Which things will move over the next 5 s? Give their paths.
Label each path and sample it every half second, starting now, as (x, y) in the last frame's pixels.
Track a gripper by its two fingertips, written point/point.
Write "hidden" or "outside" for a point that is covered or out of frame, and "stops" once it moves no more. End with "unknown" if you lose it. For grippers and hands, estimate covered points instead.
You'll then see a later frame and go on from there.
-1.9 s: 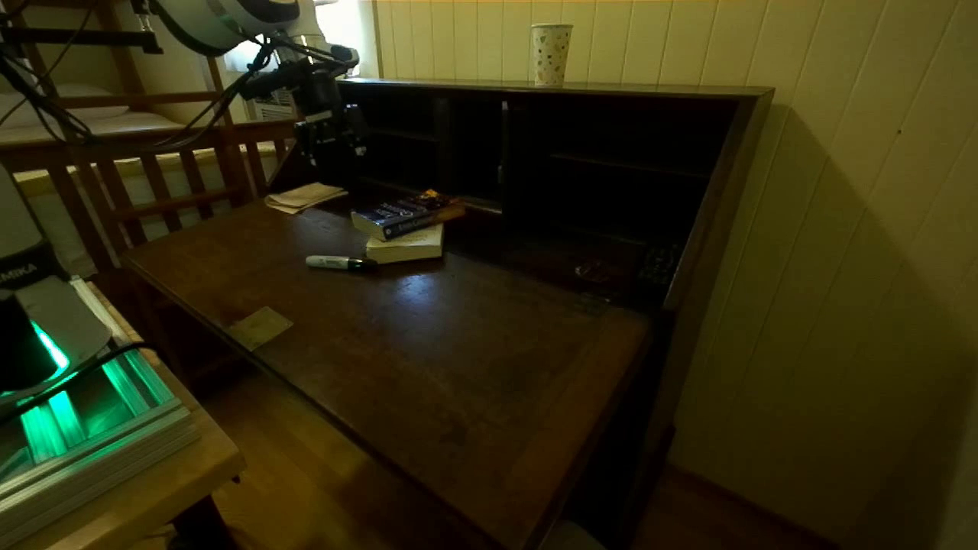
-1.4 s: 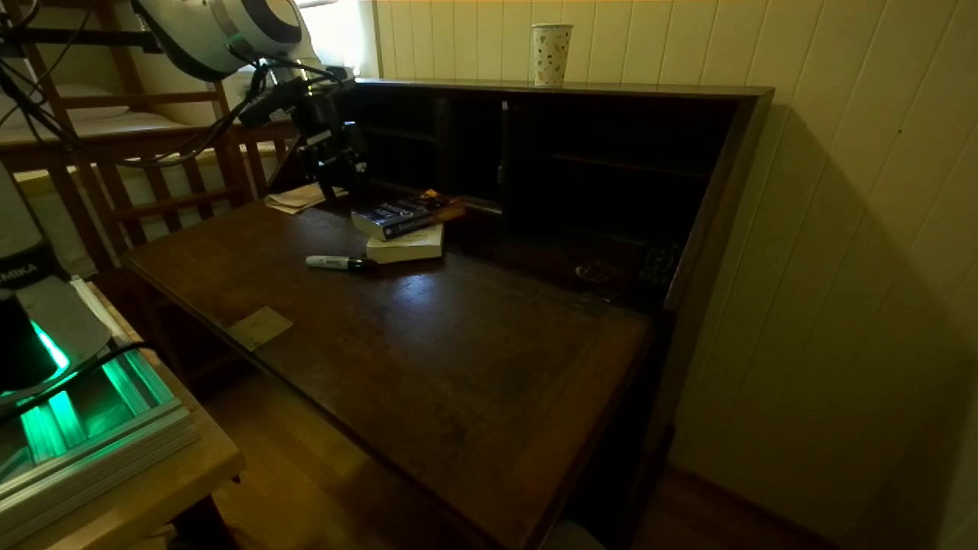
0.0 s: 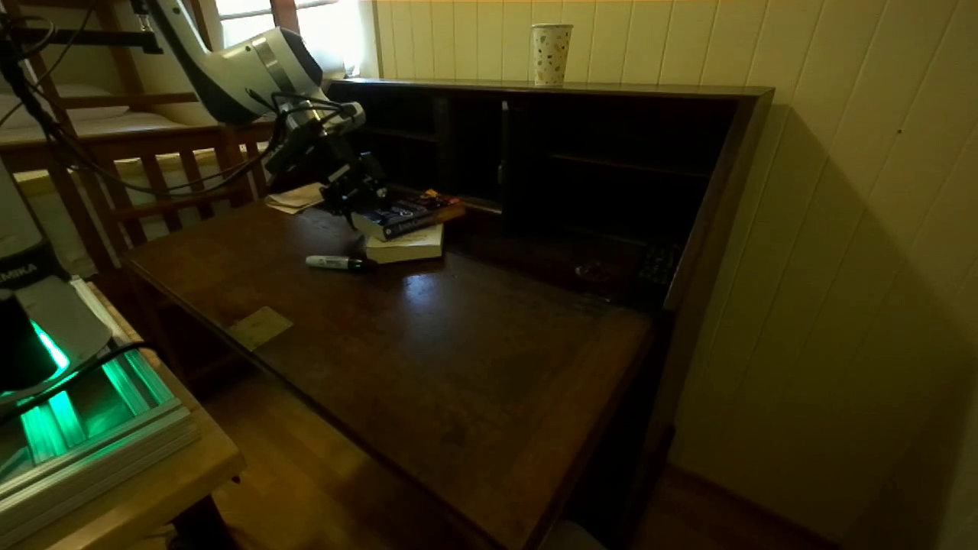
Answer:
dark blue paperback book: (408, 214) (408, 214) (408, 214) (408, 214) (409, 214) (411, 214) (411, 213) (410, 207) (416, 202) (424, 209) (428, 212)
gripper: (388, 209)/(362, 227) (389, 209)/(362, 229) (387, 204)/(361, 229) (394, 198)/(369, 226) (396, 210)/(375, 233) (396, 210)/(384, 225) (396, 209)/(384, 224) (397, 201)/(385, 216) (395, 185)/(384, 201) (392, 185)/(381, 201) (391, 177)/(374, 199)

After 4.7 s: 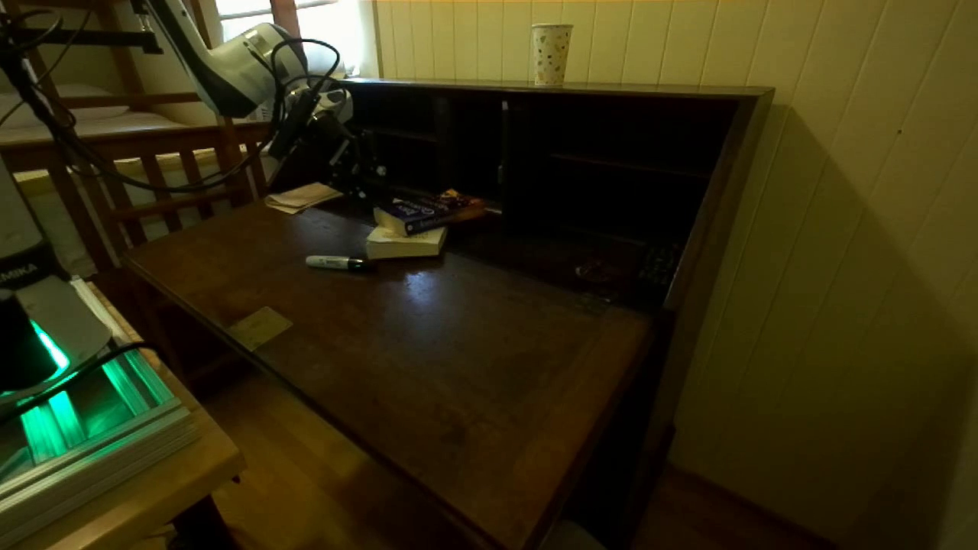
dark blue paperback book: (428, 212) (428, 212) (428, 212) (428, 212) (428, 211) (428, 211) (424, 209) (414, 205) (406, 206) (397, 207) (390, 210)
gripper: (391, 185)/(381, 200) (390, 173)/(367, 199) (398, 188)/(368, 200) (411, 194)/(388, 198) (416, 191)/(409, 191) (404, 212)/(404, 212) (397, 208)/(397, 208) (389, 205)/(389, 205) (386, 205)/(376, 202) (364, 213)/(339, 208) (359, 204)/(328, 199)

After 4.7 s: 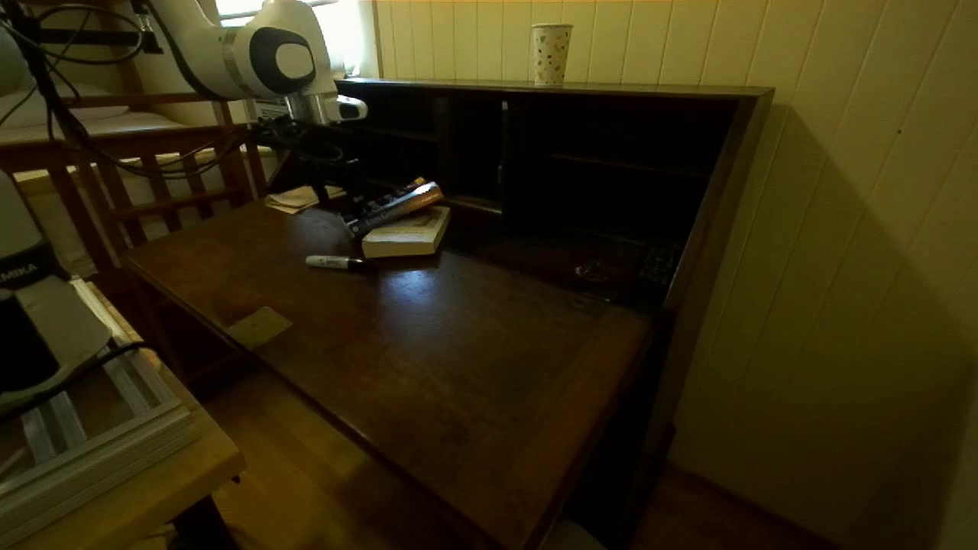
gripper: (358, 213)/(329, 207) (360, 198)/(329, 193) (352, 178)/(319, 176) (344, 174)/(310, 181) (345, 175)/(312, 182) (348, 177)/(318, 193) (360, 183)/(331, 206) (366, 185)/(338, 210) (367, 185)/(339, 213) (371, 188)/(346, 219) (371, 185)/(350, 218)

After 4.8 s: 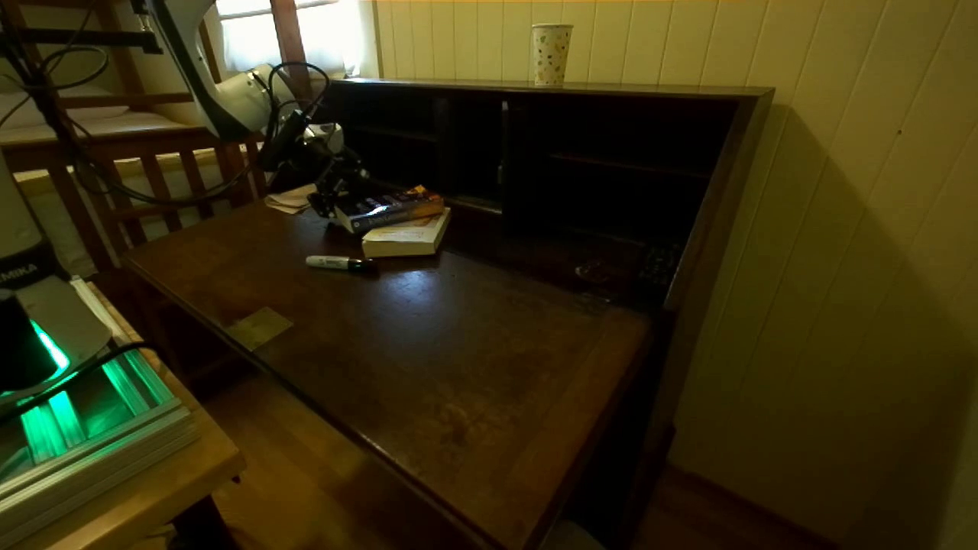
dark blue paperback book: (390, 211) (390, 211) (390, 211) (390, 211) (391, 211) (394, 211) (393, 209) (394, 192) (395, 177) (396, 168) (397, 164)
gripper: (372, 187)/(349, 219) (370, 185)/(351, 220) (367, 183)/(354, 220) (365, 183)/(355, 221) (366, 198)/(359, 224) (366, 209)/(364, 222) (366, 206)/(364, 219) (366, 188)/(365, 200) (369, 180)/(368, 189) (369, 174)/(367, 181) (370, 172)/(366, 176)

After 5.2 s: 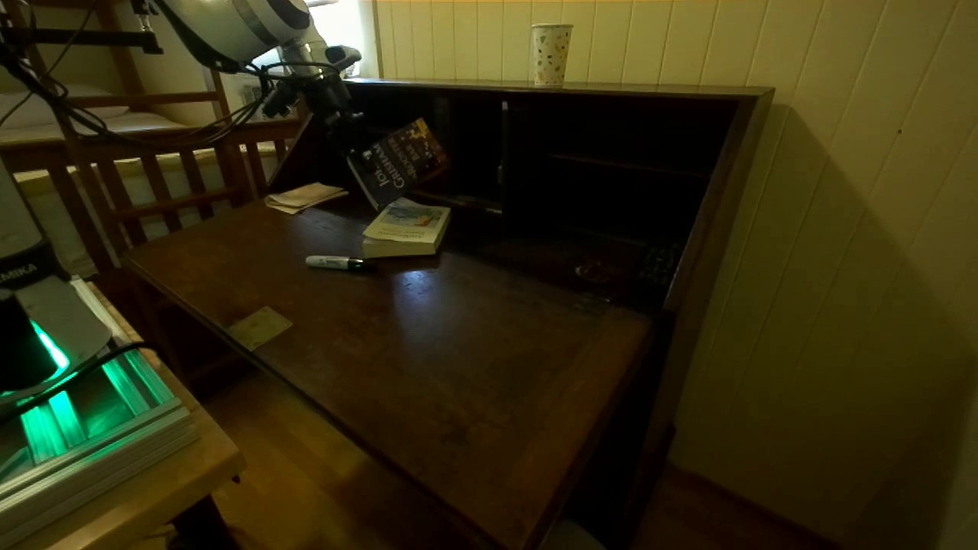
dark blue paperback book: (397, 162) (396, 163) (400, 159) (400, 160) (413, 153) (431, 146) (443, 152) (450, 154) (455, 156) (461, 157) (465, 159)
gripper: (373, 170)/(367, 173) (373, 169)/(366, 169) (378, 166)/(370, 165) (377, 167)/(369, 166) (391, 161)/(383, 161) (411, 155)/(402, 154) (429, 162)/(419, 161) (434, 170)/(424, 169) (454, 165)/(443, 164) (453, 172)/(442, 171) (456, 175)/(445, 175)

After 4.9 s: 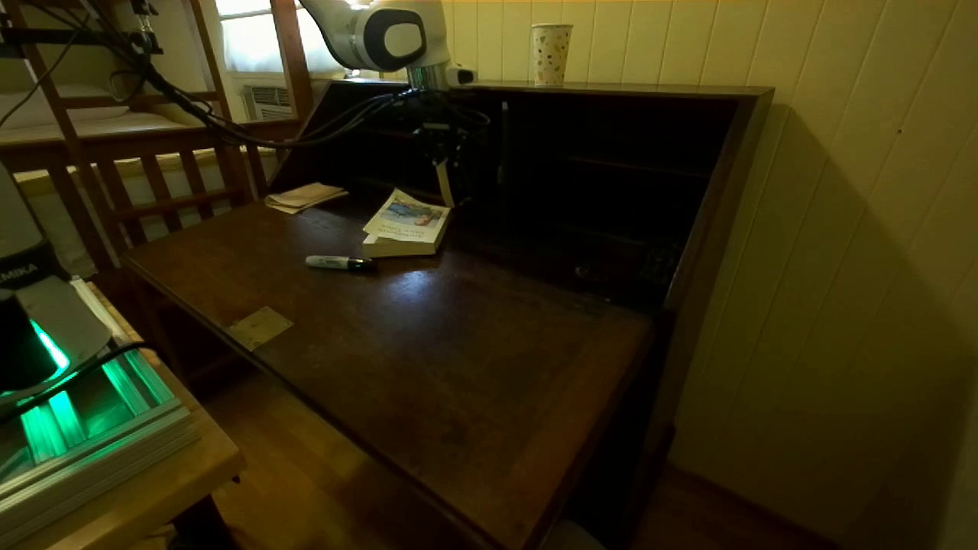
dark blue paperback book: (465, 159) (467, 157) (466, 157) (468, 154) (471, 152) (472, 151) (472, 154) (474, 164) (477, 178) (479, 191) (480, 194)
gripper: (455, 176)/(444, 175) (459, 173)/(448, 172) (459, 173)/(448, 172) (461, 171)/(451, 170) (464, 167)/(454, 167) (465, 167)/(454, 166) (466, 167)/(454, 166) (481, 168)/(454, 166) (486, 167)/(454, 166) (485, 157)/(453, 158) (457, 136)/(427, 139)

